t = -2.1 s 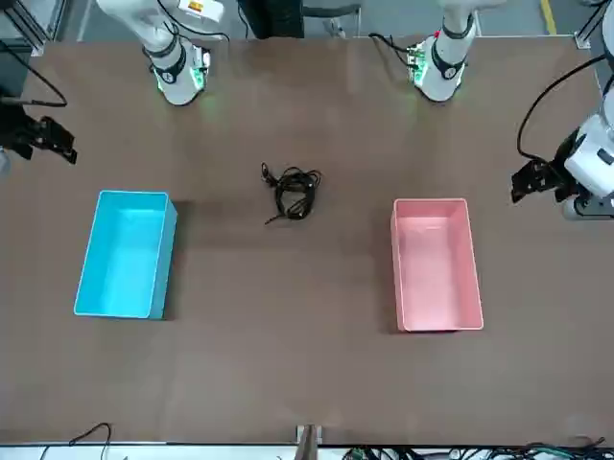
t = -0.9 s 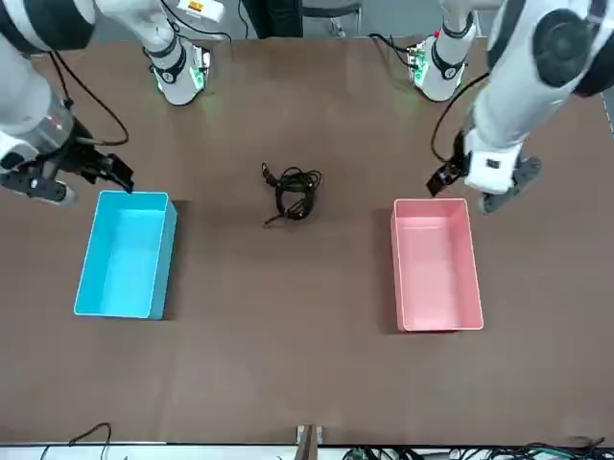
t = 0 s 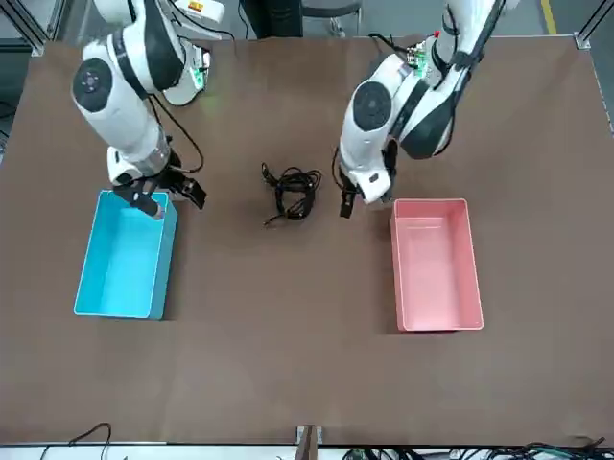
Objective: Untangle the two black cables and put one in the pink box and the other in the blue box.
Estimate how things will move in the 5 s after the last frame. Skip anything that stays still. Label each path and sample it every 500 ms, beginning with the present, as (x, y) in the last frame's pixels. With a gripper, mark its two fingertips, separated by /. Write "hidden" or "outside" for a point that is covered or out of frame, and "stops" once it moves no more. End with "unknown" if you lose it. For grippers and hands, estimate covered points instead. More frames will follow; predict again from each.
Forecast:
coiled black cable: (295, 196) (295, 196) (295, 196) (295, 197) (295, 198) (294, 201) (293, 208) (290, 208) (285, 204) (281, 200) (281, 200)
thin bundled black cable: (290, 178) (290, 178) (290, 178) (290, 179) (290, 180) (289, 185) (287, 195) (280, 194) (275, 190) (272, 187) (272, 185)
left gripper: (201, 209)/(206, 198) (210, 213)/(215, 201) (215, 215)/(220, 204) (219, 217)/(225, 205) (224, 218)/(229, 207) (227, 218)/(232, 208) (229, 218)/(235, 207) (237, 214)/(244, 205) (241, 208)/(248, 201) (245, 204)/(253, 198) (248, 200)/(256, 194)
right gripper: (341, 216)/(349, 218) (318, 227)/(326, 227) (299, 234)/(308, 233) (293, 232)/(301, 232) (290, 229)/(296, 229) (290, 230)/(295, 230) (294, 239)/(299, 239) (299, 240)/(305, 239) (297, 237)/(303, 235) stops

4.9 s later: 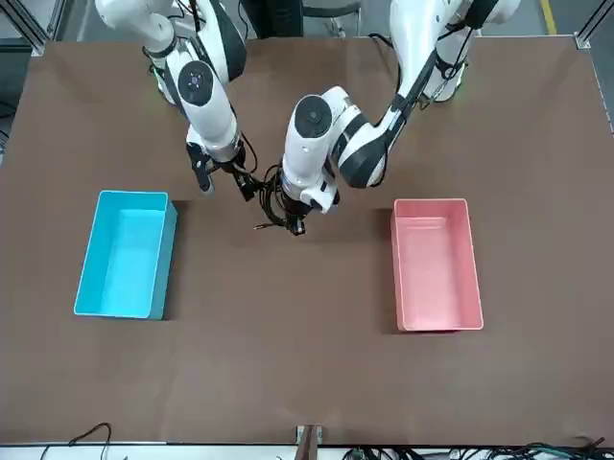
coiled black cable: (281, 200) (281, 200) (281, 200) (281, 201) (280, 201) (282, 204) (290, 209) (317, 217) (368, 227) (423, 238) (436, 258)
thin bundled black cable: (272, 186) (273, 183) (274, 181) (275, 179) (273, 177) (268, 174) (245, 164) (197, 158) (141, 170) (123, 206) (123, 225)
left gripper: (247, 201)/(255, 195) (252, 195)/(260, 190) (252, 191)/(259, 186) (250, 186)/(256, 183) (247, 185)/(253, 182) (238, 183)/(244, 179) (204, 185)/(211, 181) (145, 194)/(152, 188) (82, 211)/(89, 205) (74, 248)/(80, 242) (81, 268)/(87, 261)
right gripper: (296, 235)/(302, 234) (296, 236)/(303, 234) (296, 236)/(303, 234) (296, 236)/(303, 235) (296, 236)/(303, 234) (298, 237)/(305, 236) (304, 244)/(311, 243) (328, 259)/(335, 258) (379, 278)/(385, 278) (435, 291)/(442, 291) (445, 297)/(452, 298)

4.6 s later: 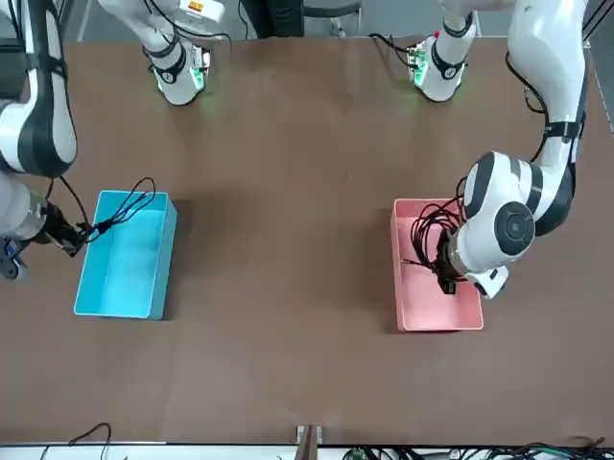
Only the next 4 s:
coiled black cable: (435, 240) (436, 263) (437, 287) stops
thin bundled black cable: (119, 213) (124, 228) (129, 243) (146, 264) stops
left gripper: (73, 256)/(79, 249) (83, 271)/(89, 264) (94, 287)/(100, 279) (99, 291)/(106, 282) (109, 298)/(115, 288) (85, 253)/(90, 243) (66, 213)/(69, 203) (68, 196)/(71, 186) (70, 183)/(73, 173)
right gripper: (446, 293)/(453, 293) (444, 299)/(451, 299) (442, 304)/(450, 306) (448, 273)/(458, 277) (449, 237)/(457, 244) (471, 200)/(476, 209) (488, 171)/(491, 180) (484, 172)/(487, 182) (482, 173)/(485, 183)

